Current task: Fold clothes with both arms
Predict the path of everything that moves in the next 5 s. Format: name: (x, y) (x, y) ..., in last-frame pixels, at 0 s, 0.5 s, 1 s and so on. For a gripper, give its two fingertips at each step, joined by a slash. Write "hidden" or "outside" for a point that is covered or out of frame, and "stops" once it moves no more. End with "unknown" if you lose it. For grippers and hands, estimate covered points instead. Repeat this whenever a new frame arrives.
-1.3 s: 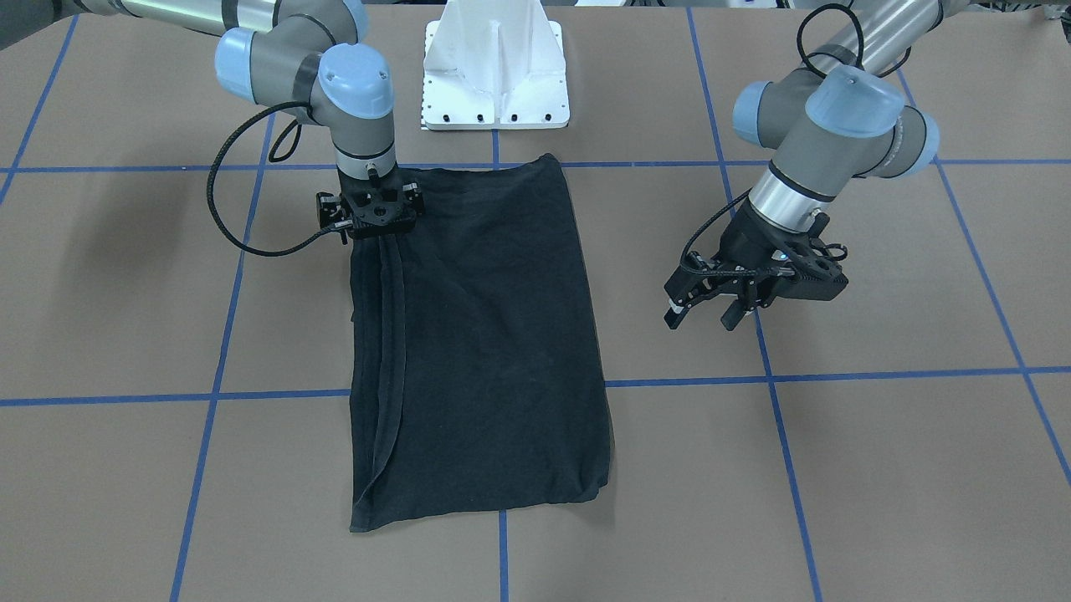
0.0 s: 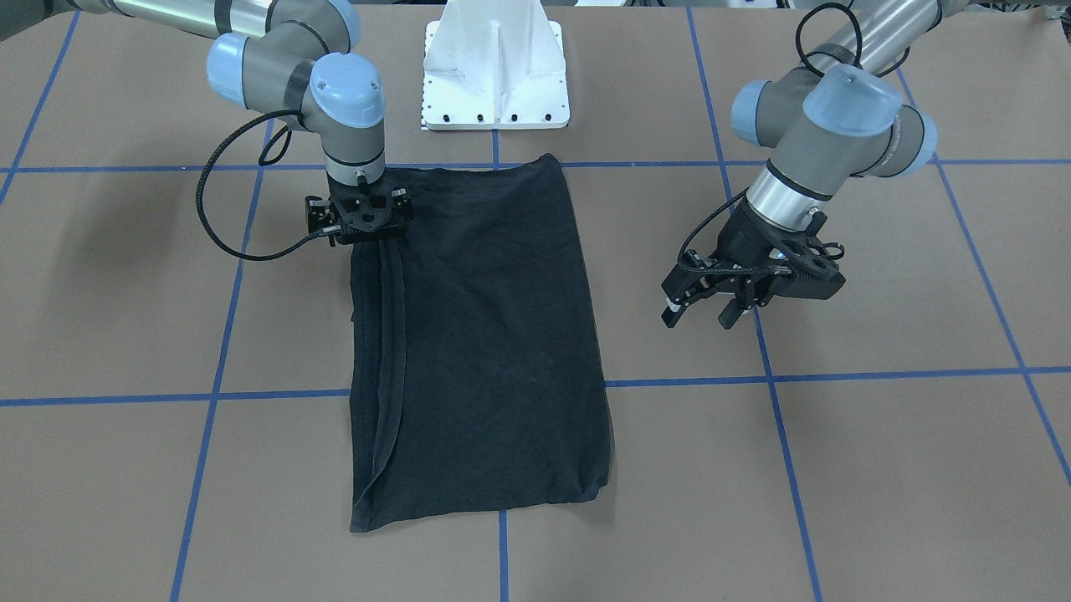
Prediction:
robot's right gripper: (389, 233)/(334, 242) (390, 231)/(335, 240) (394, 225)/(340, 235) (393, 226)/(338, 235) (387, 229)/(332, 238) (370, 236)/(314, 245) (359, 238)/(302, 247) (375, 224)/(318, 235) (384, 216)/(329, 228) (381, 216)/(327, 229) (375, 221)/(321, 233)

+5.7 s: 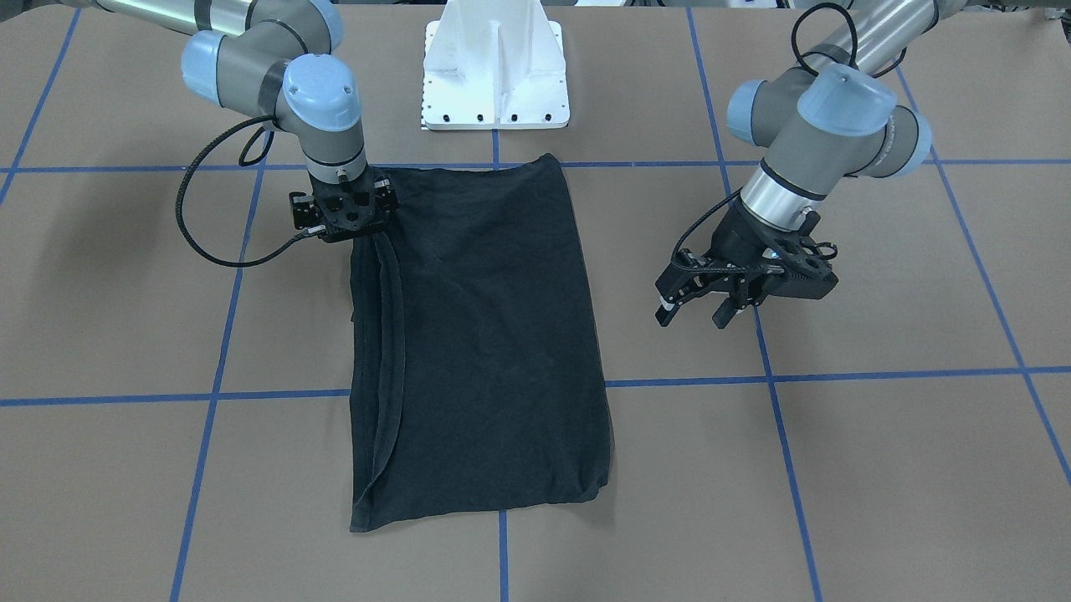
robot's right gripper: (376, 221)/(322, 233) (377, 223)/(323, 235) (371, 231)/(315, 242) (355, 240)/(298, 251) (350, 242)/(292, 254) (379, 244)/(319, 258) (408, 263)/(350, 276) (401, 271)/(344, 283) (392, 278)/(334, 289) (362, 290)/(303, 301) (330, 290)/(269, 303)

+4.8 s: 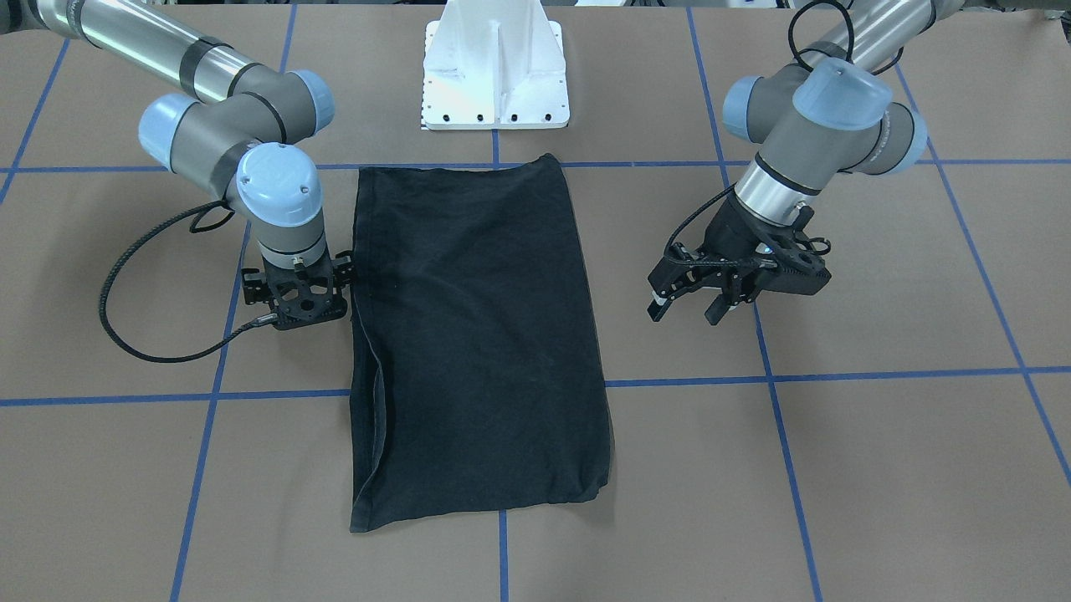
robot's left gripper: (707, 323)/(654, 319) (706, 322)/(653, 317) (703, 317)/(649, 311) (697, 306)/(642, 296) (694, 300)/(639, 288) (689, 298)/(634, 285) (689, 298)/(634, 285) (691, 299)/(635, 286) (691, 299)/(635, 286) (691, 298)/(635, 285) (683, 288)/(630, 277)
robot's right gripper: (336, 292)/(276, 304) (339, 283)/(276, 298) (385, 302)/(323, 320) (393, 324)/(333, 341) (367, 352)/(307, 370) (349, 362)/(287, 381) (350, 366)/(286, 386) (365, 383)/(302, 406) (365, 400)/(303, 423) (354, 408)/(291, 431) (368, 386)/(304, 409)

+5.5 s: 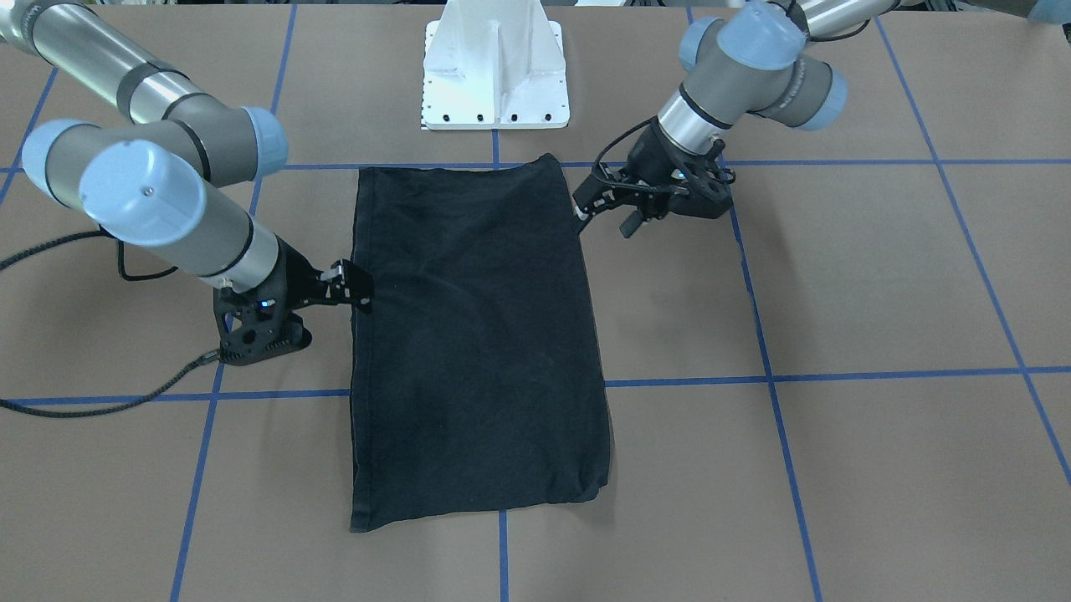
robot's left gripper: (620, 235)/(574, 231) (578, 173)/(536, 173) (576, 165)/(536, 168) (569, 163)/(530, 166) (553, 164)/(524, 166) (556, 169)/(526, 171) (560, 171)/(530, 173) (559, 170)/(530, 172) (546, 170)/(537, 170) (540, 157)/(538, 157) (535, 147)/(535, 147)
robot's right gripper: (366, 307)/(305, 326) (365, 263)/(305, 280) (367, 257)/(309, 274) (369, 256)/(310, 273) (369, 256)/(311, 273) (369, 256)/(311, 273) (371, 257)/(312, 274) (372, 257)/(314, 274) (371, 257)/(313, 273) (378, 245)/(320, 257) (409, 210)/(354, 214)

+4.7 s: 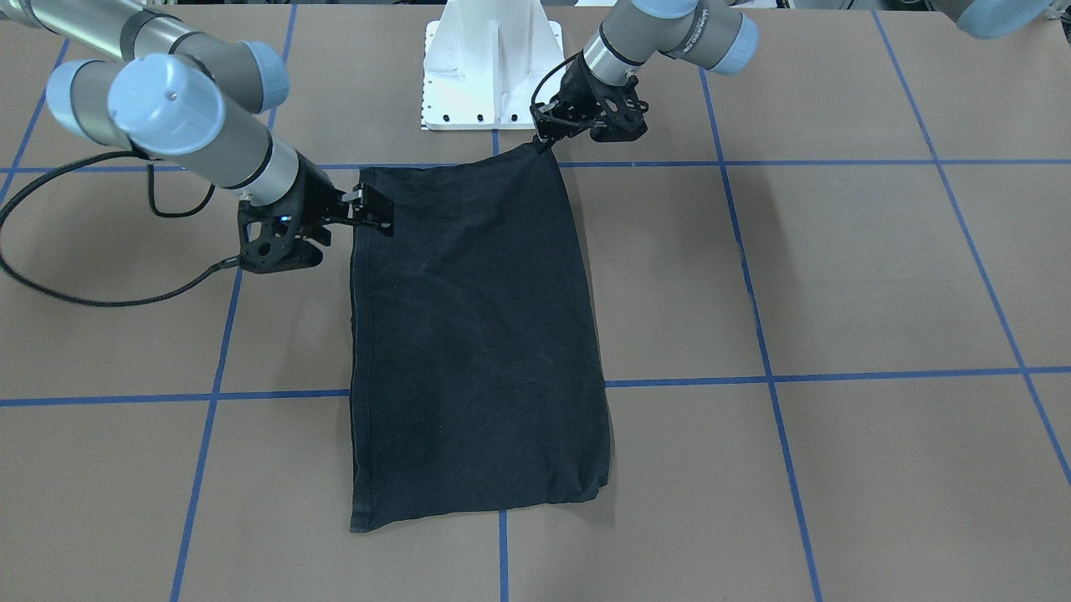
robot's right gripper: (389, 231)/(332, 240) (412, 205)/(358, 206) (409, 193)/(358, 188) (407, 186)/(356, 179) (409, 182)/(358, 175) (408, 182)/(357, 176) (409, 181)/(358, 175) (405, 182)/(361, 177) (401, 183)/(356, 177) stops

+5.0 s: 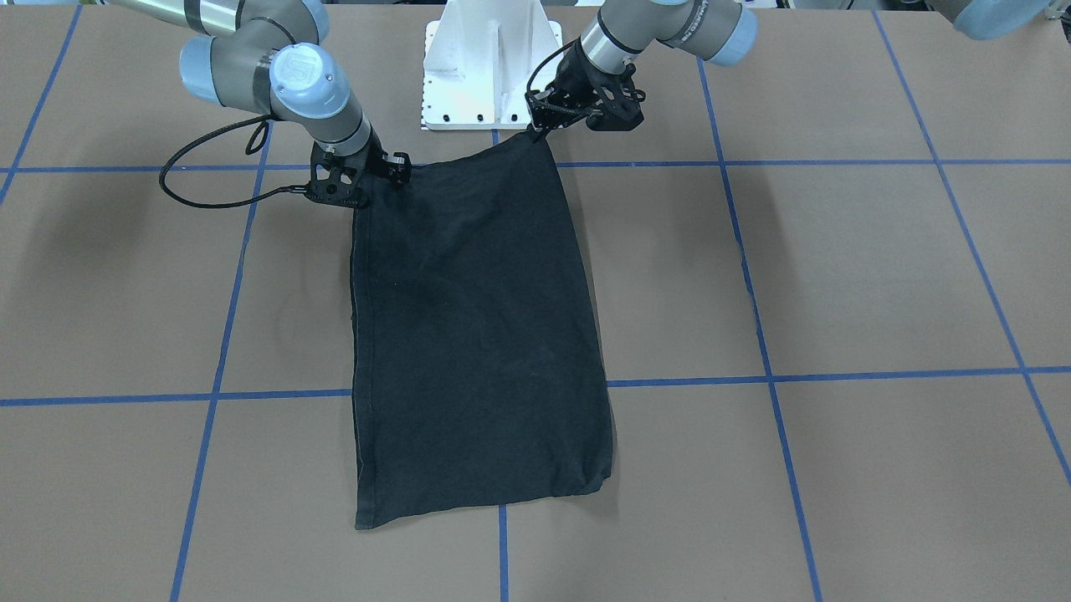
black garment: (477, 334) (478, 334) (479, 334) (479, 332) (479, 329) (479, 326) (478, 321) (476, 288) (475, 270) (475, 269) (476, 296)
robot's left gripper: (532, 141)/(531, 141) (531, 140)/(530, 140) (531, 139)/(530, 139) (531, 139)/(530, 139) (531, 138)/(530, 138) (530, 137)/(529, 137) (533, 131)/(532, 131) (544, 113)/(543, 113) (539, 89)/(538, 89) (554, 93)/(553, 93) (568, 183)/(566, 183)
robot's right gripper: (396, 183)/(357, 177) (397, 182)/(356, 176) (396, 182)/(356, 176) (394, 180)/(362, 176) (383, 179)/(376, 178) (386, 179)/(384, 179) (391, 163)/(389, 163) (383, 119)/(381, 119) (373, 97)/(371, 97) (359, 130)/(357, 130) (373, 180)/(370, 180)

